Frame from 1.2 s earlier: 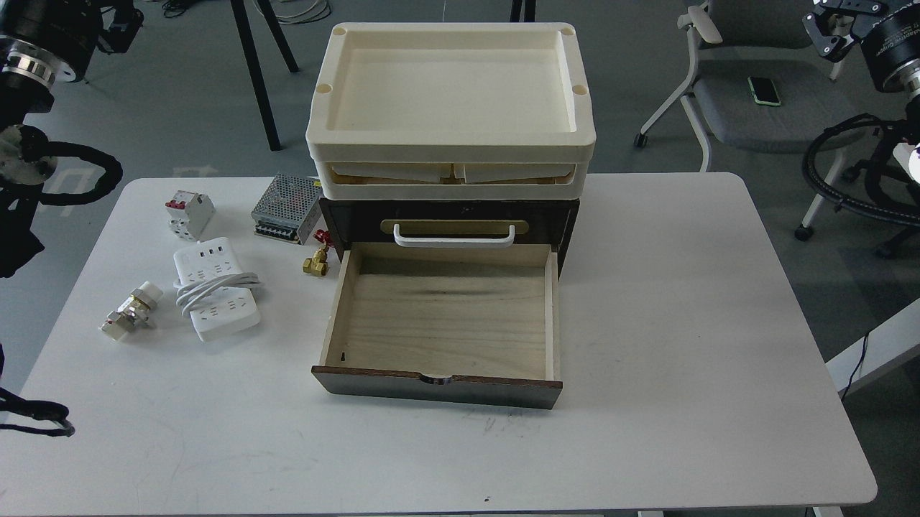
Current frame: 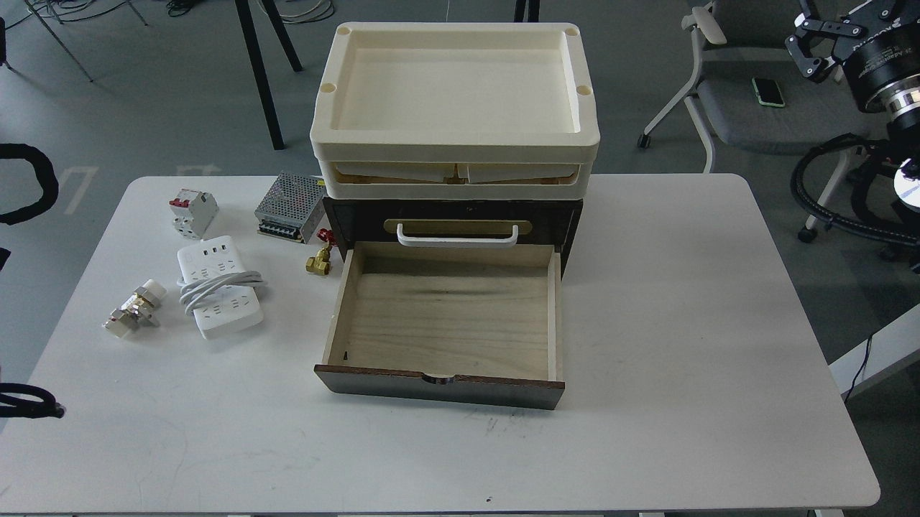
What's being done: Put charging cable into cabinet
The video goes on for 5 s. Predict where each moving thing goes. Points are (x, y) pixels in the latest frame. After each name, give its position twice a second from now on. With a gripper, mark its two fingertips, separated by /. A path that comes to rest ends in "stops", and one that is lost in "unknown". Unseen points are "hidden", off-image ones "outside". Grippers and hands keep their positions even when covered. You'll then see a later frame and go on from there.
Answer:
white power strip with coiled cable: (218, 289) (218, 289) (218, 289) (218, 289) (218, 289) (222, 286) (235, 280) (308, 285) (441, 291) (412, 301) (438, 308)
robot's left gripper: outside outside (208, 266)/(164, 233) (235, 282)/(194, 254) (231, 284)/(206, 265) (221, 280)/(218, 279) (224, 246)/(223, 245) (305, 262)/(304, 262) (413, 263)/(411, 264) (400, 282)/(397, 283) (457, 286)/(437, 292)
robot's right gripper: outside outside outside outside/(856, 9) outside/(853, 10) outside/(851, 23) outside/(857, 26) outside/(856, 39) outside/(859, 49) outside/(861, 71) outside/(861, 76)

